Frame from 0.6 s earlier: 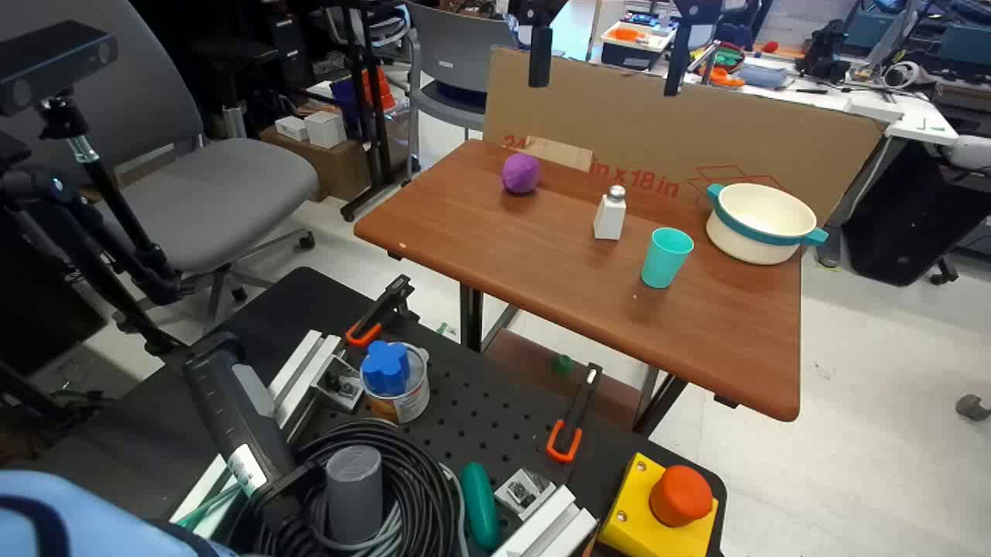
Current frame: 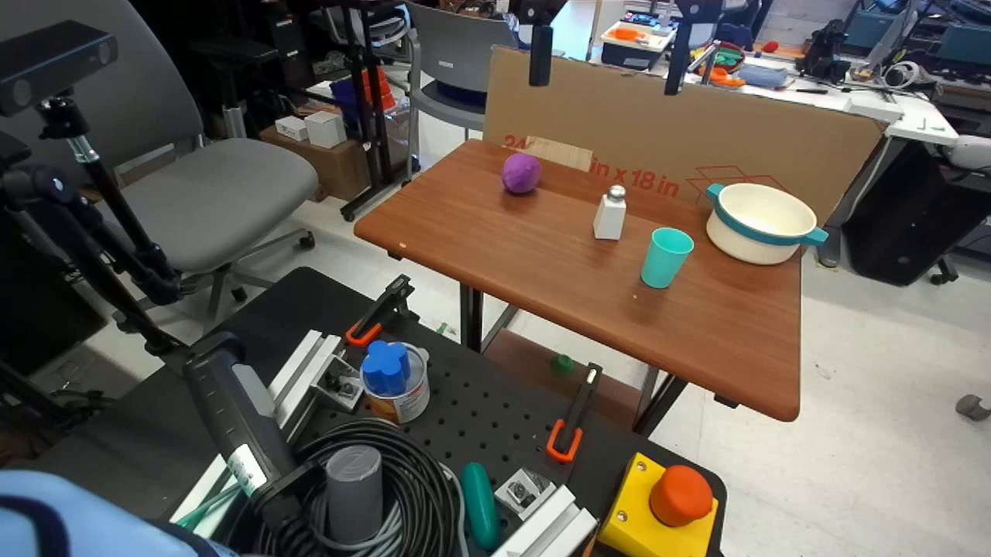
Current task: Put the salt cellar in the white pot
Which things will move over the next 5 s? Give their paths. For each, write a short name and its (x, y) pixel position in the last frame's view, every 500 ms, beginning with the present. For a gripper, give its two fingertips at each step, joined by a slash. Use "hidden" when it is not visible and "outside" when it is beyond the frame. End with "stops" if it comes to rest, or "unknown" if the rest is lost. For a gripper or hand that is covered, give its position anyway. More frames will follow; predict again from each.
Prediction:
white salt shaker with silver cap: (610, 215) (610, 215) (610, 215) (610, 215) (609, 214) (610, 199) (653, 145) (751, 113) (787, 151) (772, 185) (756, 204)
gripper: (670, 93)/(547, 87) (652, 131)/(560, 109) (654, 179)/(591, 156) (646, 193)/(592, 173) (630, 208)/(599, 196) (626, 199)/(607, 192) (670, 130)/(652, 120) (783, 108)/(765, 95) (819, 152)/(803, 139) (793, 189)/(779, 178) (775, 209)/(763, 199)

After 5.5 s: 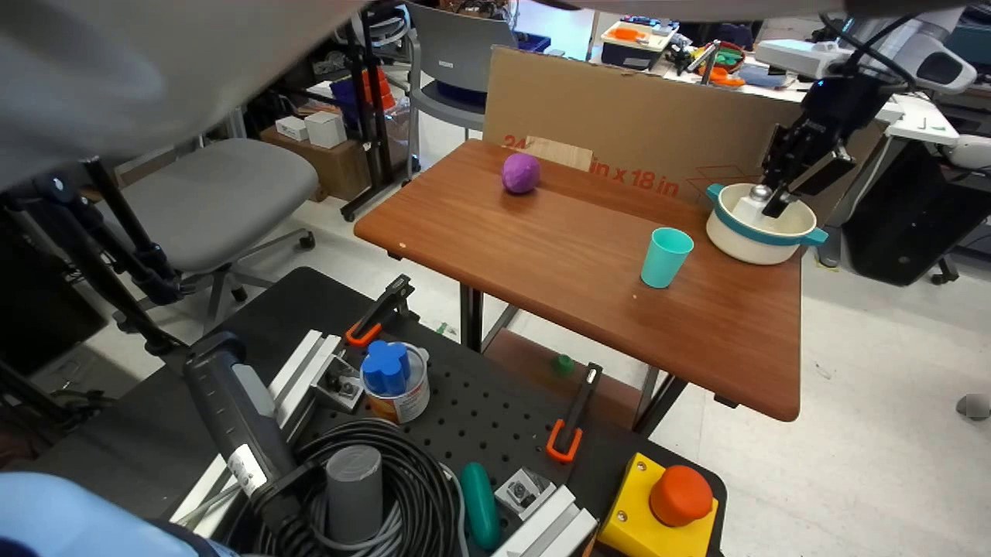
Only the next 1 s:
gripper: (768, 217)/(756, 207) (788, 198)/(763, 177) (786, 177)/(750, 151)

